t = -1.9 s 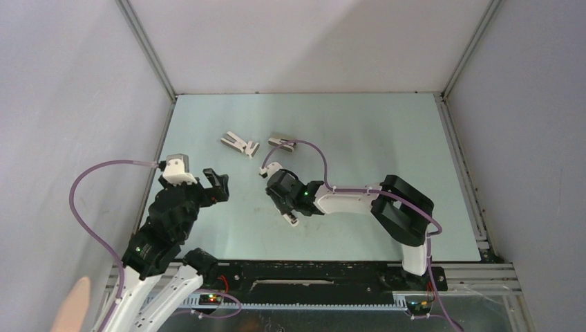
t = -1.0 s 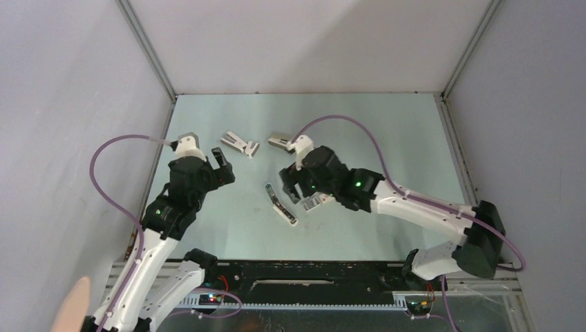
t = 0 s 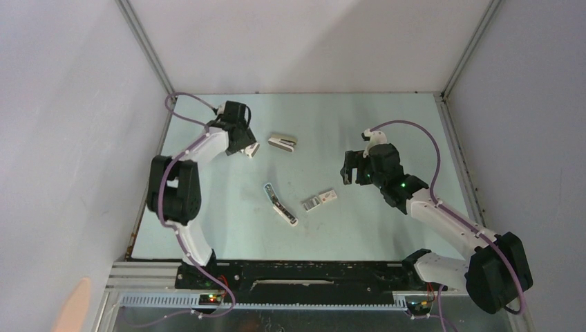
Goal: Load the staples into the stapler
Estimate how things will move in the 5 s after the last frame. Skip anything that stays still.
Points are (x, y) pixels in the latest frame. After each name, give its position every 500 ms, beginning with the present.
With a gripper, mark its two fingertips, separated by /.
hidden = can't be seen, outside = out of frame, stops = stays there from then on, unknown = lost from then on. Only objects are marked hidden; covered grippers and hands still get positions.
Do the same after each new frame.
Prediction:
small white stapler: (252, 149) (252, 149) (255, 157) (256, 162) (258, 163) (265, 168) (265, 168) (265, 168) (268, 169) (269, 165) (277, 154)
robot's left gripper: (236, 150)/(250, 143) (243, 139)/(252, 135) (249, 152)/(255, 149) (252, 158)/(257, 155) (256, 157)/(256, 157) (261, 141)/(265, 140) (256, 157)/(265, 154) (259, 162)/(267, 160) (260, 164)/(267, 161) (266, 159)/(268, 158) (276, 142)/(278, 142)
robot's right gripper: (342, 171)/(364, 168) (342, 169)/(365, 167) (342, 169)/(365, 166) (341, 170)/(364, 167) (337, 172)/(359, 168) (319, 164)/(338, 160) (321, 168)/(341, 164) (322, 169)/(342, 165) (320, 170)/(341, 166) (312, 167)/(332, 163) (299, 158)/(315, 152)

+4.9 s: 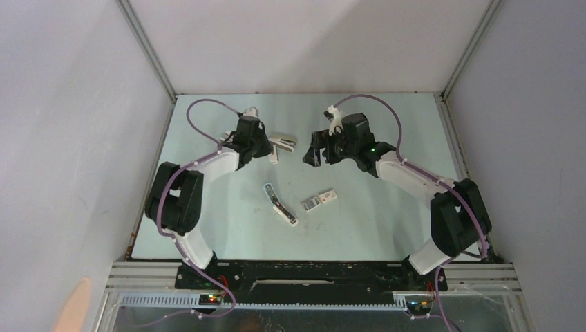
small white stapler: (273, 155) (290, 150) (293, 150) (296, 150) (298, 154) (301, 160) (302, 165) (301, 167) (301, 170) (301, 170) (303, 165)
robot's left gripper: (270, 148)/(272, 148) (287, 141)/(289, 141) (293, 141)/(295, 142) (297, 140)/(299, 141) (289, 138)/(301, 145) (294, 143)/(303, 156) (302, 157)/(304, 162) (302, 161)/(303, 165) (302, 165)/(303, 170) (301, 164)/(302, 169) (300, 160)/(301, 164)
robot's right gripper: (304, 159)/(321, 154) (292, 154)/(307, 147) (294, 150)/(302, 145) (295, 150)/(299, 148) (298, 154)/(300, 151) (301, 160)/(303, 155) (303, 167)/(303, 162) (304, 170)/(304, 160) (304, 169)/(305, 161) (304, 171)/(304, 164) (307, 166)/(307, 160)

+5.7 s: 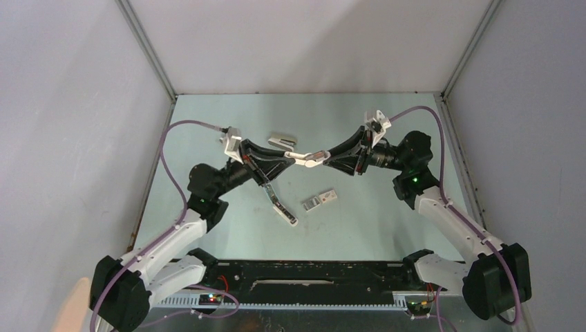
small white stapler: (307, 159) (303, 151) (305, 153) (308, 161) (309, 161) (310, 160) (311, 160) (314, 161) (320, 176) (322, 190) (323, 192)
robot's left gripper: (291, 153)/(292, 157) (283, 148)/(285, 151) (292, 148)/(294, 153) (296, 157)/(298, 162) (298, 161)/(300, 166) (297, 158)/(299, 163) (298, 159)/(300, 163) (300, 160)/(302, 165) (311, 170)/(313, 175) (315, 186)/(315, 191) (316, 187)/(316, 193)
robot's right gripper: (325, 159)/(326, 153) (328, 154)/(328, 153) (325, 163)/(332, 150) (328, 161)/(339, 155) (327, 163)/(336, 160) (327, 159)/(333, 159) (326, 152)/(330, 152) (336, 158)/(344, 152) (331, 188)/(338, 167) (324, 200)/(327, 180) (322, 199)/(323, 191)

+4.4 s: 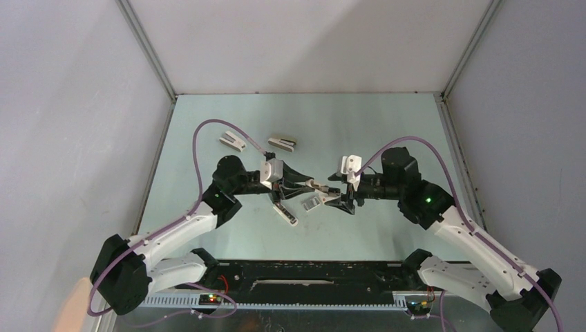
small white stapler: (322, 190) (323, 192) (323, 188) (332, 163) (326, 165) (304, 174) (297, 176) stops
robot's left gripper: (314, 182)/(315, 188) (316, 187)/(316, 193) (315, 181)/(316, 190) (257, 140)/(282, 152) (214, 162)/(243, 165) (202, 170)/(233, 173) (195, 170)/(225, 170) stops
robot's right gripper: (325, 201)/(328, 179) (322, 202)/(323, 187) (322, 195)/(323, 187) (329, 169)/(334, 164) (325, 162)/(331, 160) (298, 171)/(303, 168) (294, 177)/(299, 175) (292, 180)/(302, 174) (303, 183)/(311, 178) (308, 197)/(312, 195) (312, 200)/(315, 199)

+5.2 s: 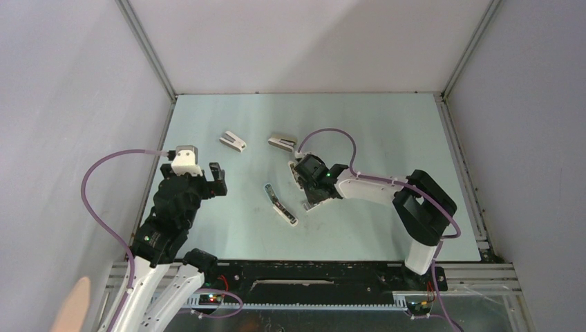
robot's right gripper: (311, 199)/(314, 198) (312, 199)/(315, 198) (313, 199)/(316, 198) (314, 199)/(316, 198) (311, 194)/(313, 193) (286, 204)/(288, 203) (283, 208)/(285, 207) stops

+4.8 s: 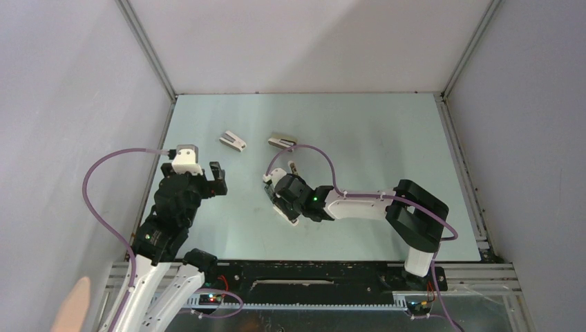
robot's left gripper: (193, 171)/(223, 170) (193, 171)/(223, 170) (194, 171)/(224, 170) (193, 171)/(224, 170) (193, 171)/(224, 170) (197, 171)/(226, 169) (224, 174)/(249, 167) (249, 176)/(264, 169) (256, 182)/(270, 176) (265, 186)/(271, 183) (275, 193)/(284, 191)
robot's right gripper: (284, 210)/(286, 209) (285, 213)/(291, 207) (285, 201)/(292, 194) (284, 205)/(291, 199) (286, 209)/(292, 203) (291, 210)/(297, 204) (294, 222)/(300, 214) (289, 218)/(294, 211) stops

